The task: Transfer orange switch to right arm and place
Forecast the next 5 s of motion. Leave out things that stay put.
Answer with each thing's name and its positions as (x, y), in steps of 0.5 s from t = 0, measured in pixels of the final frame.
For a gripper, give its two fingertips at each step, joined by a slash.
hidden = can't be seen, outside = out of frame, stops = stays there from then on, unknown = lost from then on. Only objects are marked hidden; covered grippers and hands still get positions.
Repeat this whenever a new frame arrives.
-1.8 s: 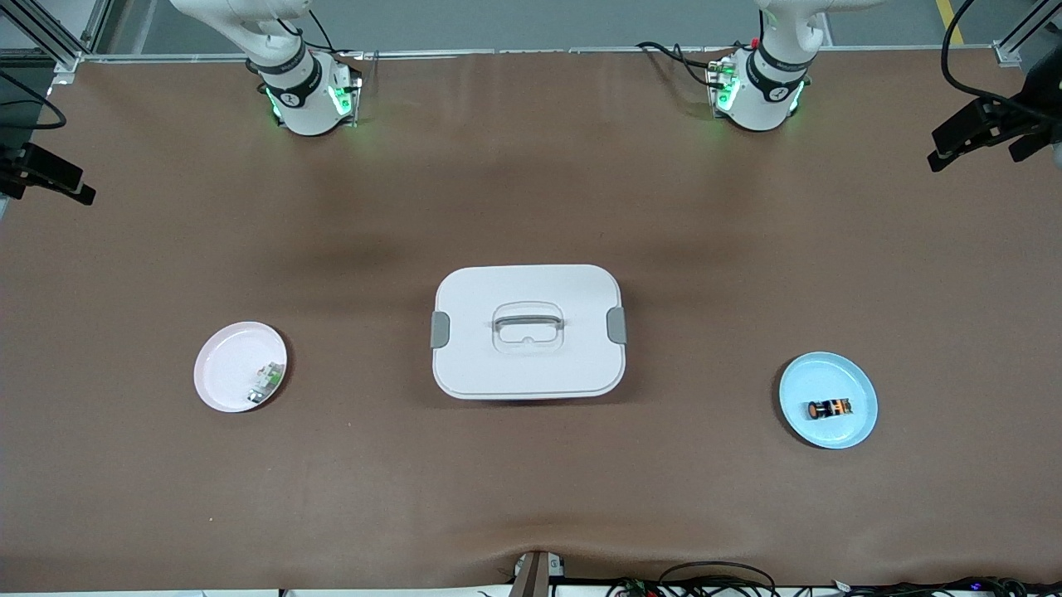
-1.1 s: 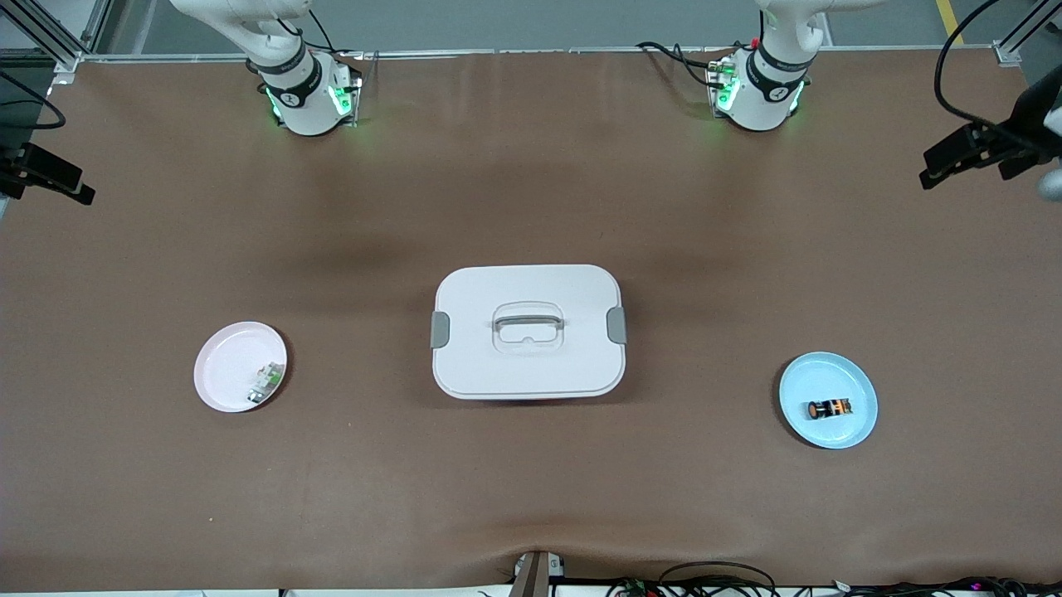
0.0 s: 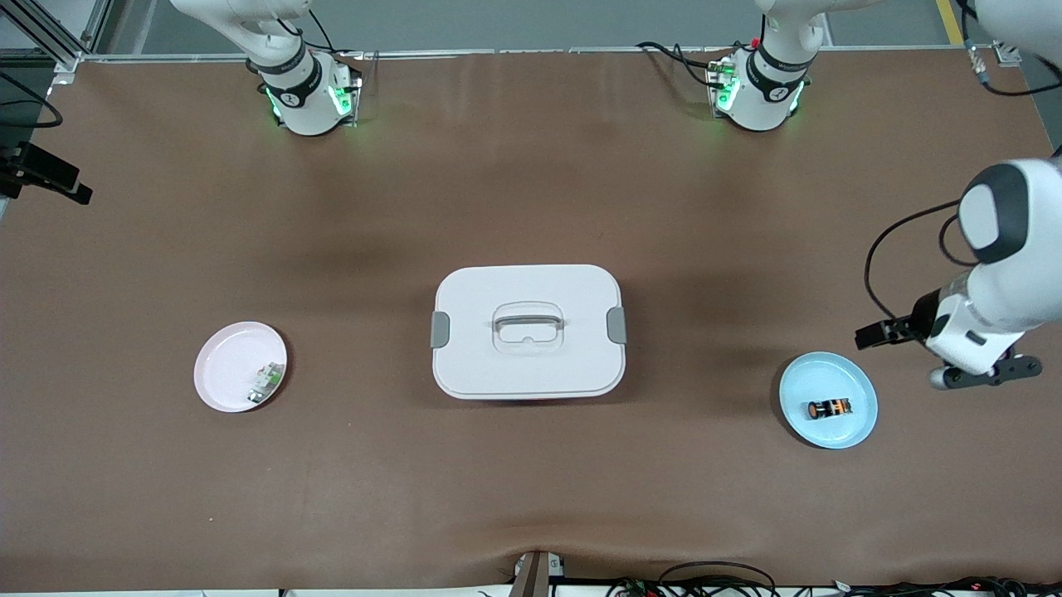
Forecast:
orange and black switch: (830, 408) (830, 408) (830, 408) (830, 408) (830, 408) (830, 408) (830, 408) (832, 408) (835, 403) (833, 387) (826, 363)
robot's left gripper: (860, 344)/(912, 335) (853, 369)/(907, 365) (836, 392)/(884, 386) (823, 411)/(869, 405) (816, 421)/(861, 416) (811, 418)/(854, 413) (810, 414)/(846, 410) (815, 414)/(848, 411) (821, 413)/(856, 410) (818, 394)/(856, 393) (814, 373)/(850, 370)
robot's right gripper: (22, 192)/(87, 198) (21, 192)/(87, 198) (21, 192)/(87, 198) (21, 192)/(87, 198) (21, 192)/(87, 198) (21, 192)/(87, 198) (21, 192)/(87, 198) (21, 192)/(87, 198) (22, 193)/(88, 199) (22, 193)/(87, 199) (54, 209)/(119, 211)

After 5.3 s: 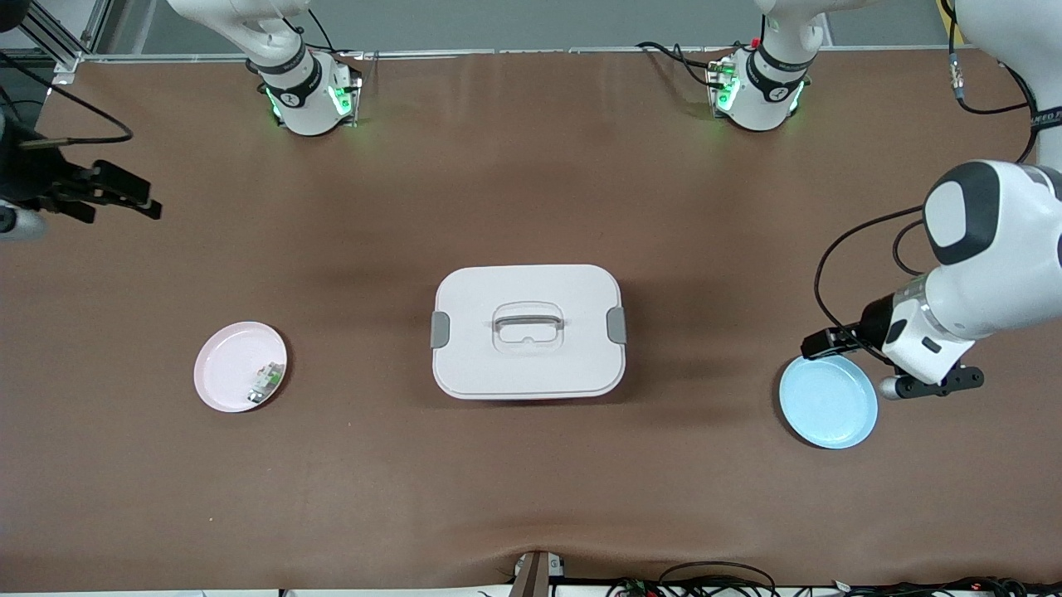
orange and black switch: (821, 347) (792, 325) (742, 313) (697, 302) (655, 295) (623, 285) (595, 273) (567, 260) (555, 253) (550, 248) (548, 244)
robot's left gripper: (806, 352)/(842, 347) (776, 332)/(812, 321) (728, 320)/(762, 304) (683, 308)/(714, 287) (647, 305)/(676, 279) (611, 296)/(636, 266) (584, 288)/(605, 255) (555, 278)/(573, 242) (545, 270)/(560, 232) stops
robot's right gripper: (98, 216)/(159, 212) (208, 224)/(256, 216) (291, 235)/(329, 225) (349, 246)/(377, 237) (424, 241)/(453, 232) (472, 235)/(499, 229) (512, 232)/(545, 224) (530, 235)/(565, 228) stops

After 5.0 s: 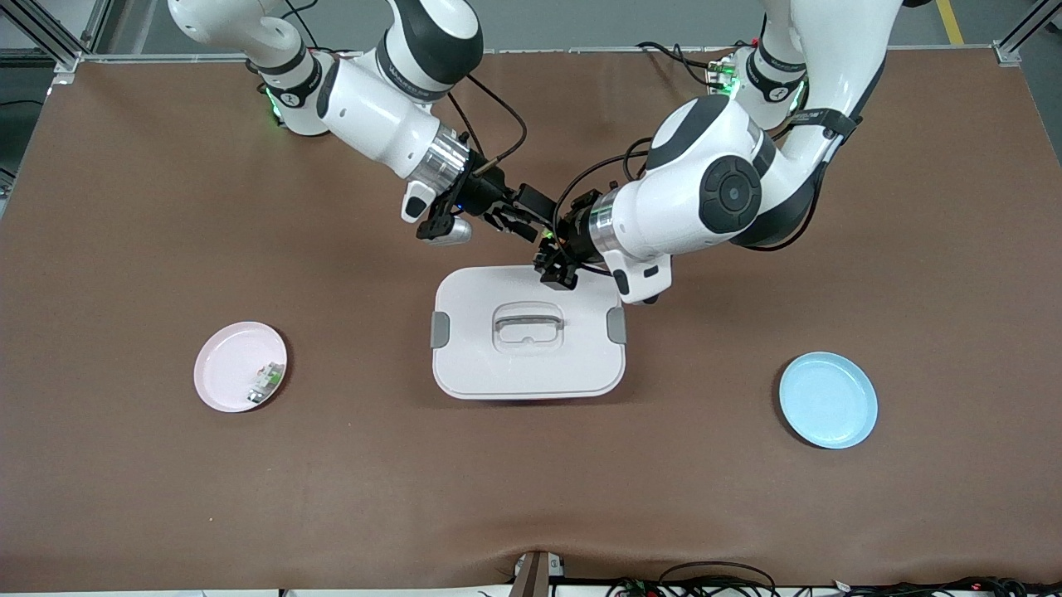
orange and black switch: (548, 244) (548, 244) (548, 244) (548, 244) (507, 252) (437, 265) (325, 284) (238, 305) (190, 324) (197, 343) (204, 362)
robot's left gripper: (540, 267)/(555, 229) (541, 269)/(556, 231) (541, 269)/(556, 231) (539, 274)/(559, 224) (546, 282)/(566, 230) (590, 305)/(604, 250) (655, 334)/(671, 280) (736, 365)/(759, 316) (801, 367)/(839, 328) (873, 344)/(928, 321) (913, 306)/(982, 294)
robot's right gripper: (537, 237)/(569, 234) (552, 240)/(566, 239) (552, 240)/(566, 239) (554, 240)/(568, 239) (549, 241)/(563, 241) (459, 249)/(476, 245) (305, 271)/(327, 259) (202, 302)/(221, 283) (160, 338)/(175, 318) (167, 371)/(176, 350) (183, 378)/(190, 358)

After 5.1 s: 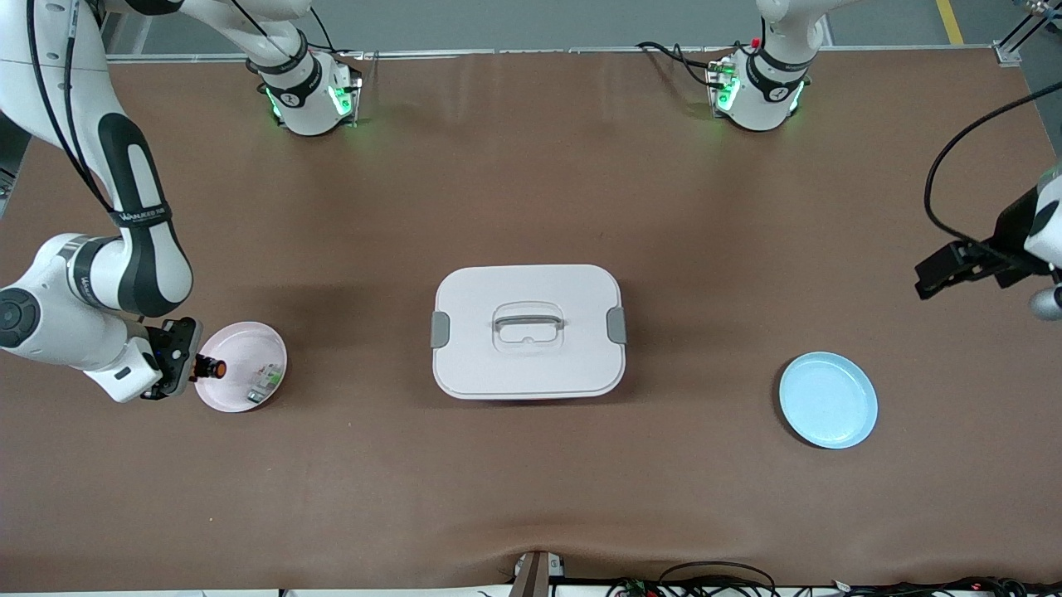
robot's left gripper: (921, 295)/(993, 284) (939, 224)/(1014, 216) (924, 192)/(998, 185) (917, 193)/(990, 186) stops
robot's right gripper: (188, 378)/(194, 358) (201, 377)/(205, 357) (203, 374)/(207, 355) (209, 376)/(213, 358) (204, 386)/(209, 366) (197, 399)/(208, 356) (191, 398)/(205, 354) (182, 390)/(204, 347) (168, 383)/(201, 347) (158, 372)/(202, 357) (152, 365)/(199, 363)

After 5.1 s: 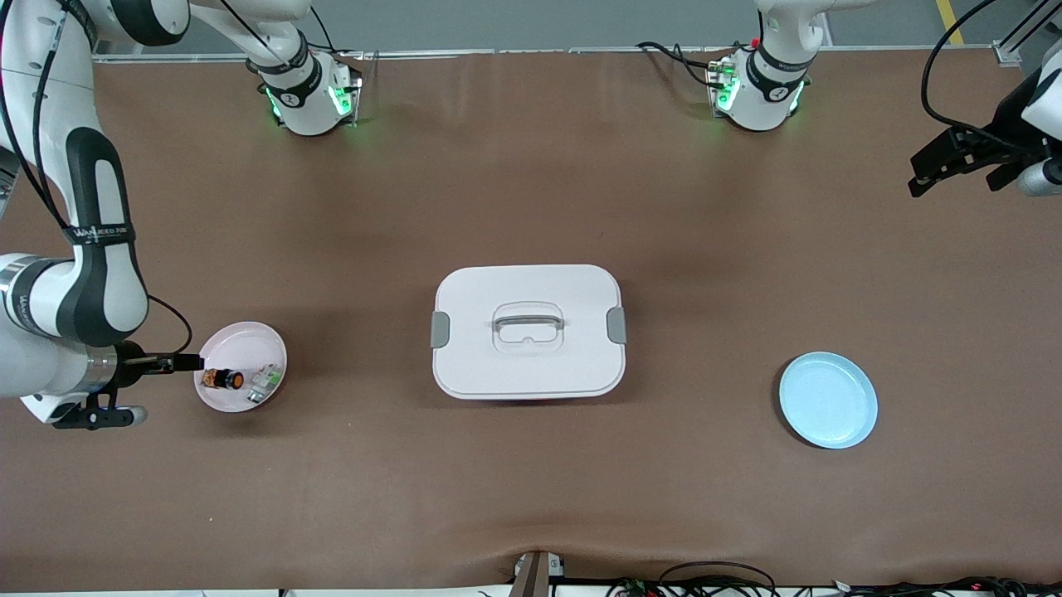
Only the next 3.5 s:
robot's right gripper: (152, 365)/(198, 363) (145, 374)/(193, 372) (137, 335)/(189, 330) (139, 284)/(191, 279) (110, 247)/(167, 240) (43, 230)/(110, 223) (22, 244)/(90, 245) (13, 240)/(83, 242)

